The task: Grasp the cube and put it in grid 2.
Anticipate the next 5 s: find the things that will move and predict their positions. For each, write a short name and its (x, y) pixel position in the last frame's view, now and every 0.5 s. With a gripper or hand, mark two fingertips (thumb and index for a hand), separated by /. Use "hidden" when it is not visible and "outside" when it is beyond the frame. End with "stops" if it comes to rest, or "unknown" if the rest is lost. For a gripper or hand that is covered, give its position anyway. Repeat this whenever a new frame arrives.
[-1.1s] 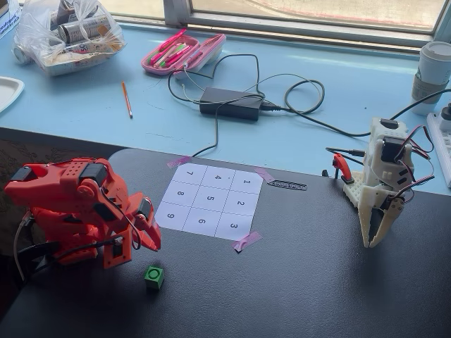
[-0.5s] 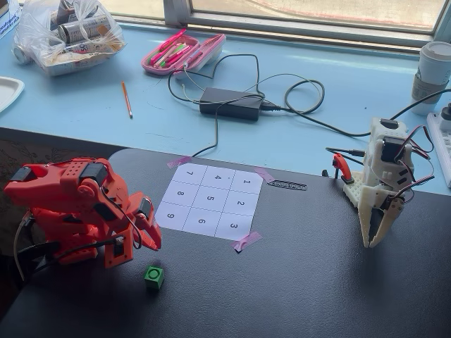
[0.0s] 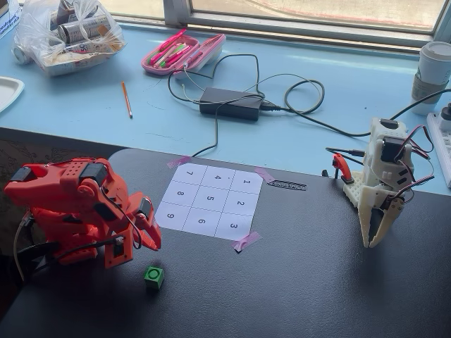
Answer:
green cube: (154, 277) (154, 277) (154, 277) (154, 277) (154, 277) (154, 277) (154, 277) (146, 275) (151, 268) hidden hidden
left gripper: (159, 248)/(156, 251) (159, 248)/(156, 251) (159, 248)/(155, 251) (159, 248)/(150, 249) (161, 256)/(143, 254) (164, 268)/(138, 262) (167, 281)/(134, 271) (152, 283)/(135, 275) (156, 276)/(140, 270) (177, 245)/(161, 243) (207, 200)/(191, 202)
human hand: outside outside outside outside outside outside outside (450, 235)/(431, 219) (445, 233)/(406, 215) (443, 235)/(401, 216) (446, 240)/(402, 219)

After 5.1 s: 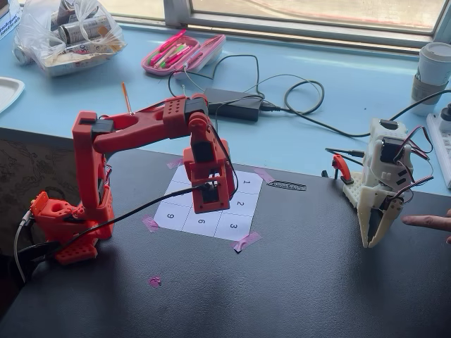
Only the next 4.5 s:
left gripper: (214, 192)/(197, 194) (225, 182)/(209, 186) (234, 188)/(218, 192) (238, 198)/(221, 202) (245, 194)/(221, 199) (252, 178)/(213, 189) (226, 184)/(175, 200) (188, 236)/(151, 245) (174, 243)/(154, 250) (164, 246)/(156, 250)

